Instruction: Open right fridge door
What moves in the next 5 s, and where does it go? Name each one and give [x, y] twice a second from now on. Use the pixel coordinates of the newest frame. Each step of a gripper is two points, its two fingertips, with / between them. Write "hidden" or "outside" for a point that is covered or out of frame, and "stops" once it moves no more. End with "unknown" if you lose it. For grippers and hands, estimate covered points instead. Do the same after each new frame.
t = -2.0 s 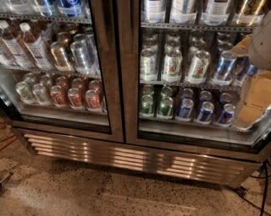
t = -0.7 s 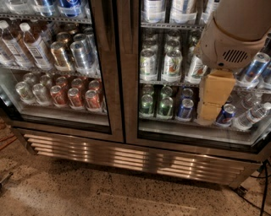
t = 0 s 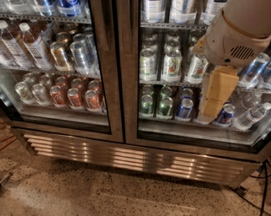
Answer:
robot gripper with yellow fingers: [193, 51]/[203, 121] [193, 52]/[209, 113] [187, 55]/[206, 115] [176, 61]/[197, 121] [166, 66]/[189, 127] [167, 66]/[192, 126] [169, 66]/[195, 125] [173, 66]/[191, 125] [178, 66]/[182, 127] [181, 58]/[185, 123] [184, 51]/[188, 119]

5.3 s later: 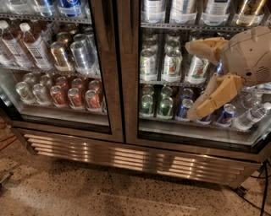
steel-framed glass fridge door: [197, 76] [197, 76] [197, 76] [197, 76] [197, 76] [197, 76] [197, 76] [209, 84] stops
robot gripper with yellow fingers: [186, 46]/[190, 117] [183, 49]/[189, 117] [179, 52]/[188, 117] [178, 54]/[186, 117] [179, 53]/[183, 117] [181, 51]/[180, 117] [175, 53]/[179, 116] [175, 51]/[179, 113] [176, 46]/[178, 104] [176, 40]/[175, 95] [177, 34]/[172, 86]

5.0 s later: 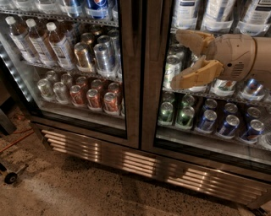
steel-framed glass fridge door: [209, 84] [228, 93] [228, 93] [228, 93] [228, 93] [224, 90] [202, 84] [173, 80] [143, 75] stops
robot gripper with yellow fingers: [177, 34]/[172, 86] [190, 35]/[174, 80] [189, 35]/[169, 75] [189, 35]/[167, 61] [189, 35]/[171, 51] [179, 37]/[169, 52] [166, 50]/[166, 53] [166, 49]/[166, 53] [165, 49]/[165, 53] [164, 70]/[164, 74] [163, 90]/[163, 94]

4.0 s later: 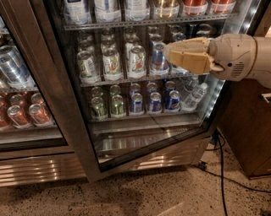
steel-framed glass fridge door: [143, 75] [142, 76] [141, 76] [140, 77] [140, 78] [141, 77] [143, 76] [92, 82] [78, 88] [137, 91] [183, 80]
robot gripper with yellow fingers: [165, 49]/[165, 53] [164, 70]/[164, 74] [163, 90]/[163, 94] [162, 111]/[161, 115] [160, 130]/[160, 134] stops

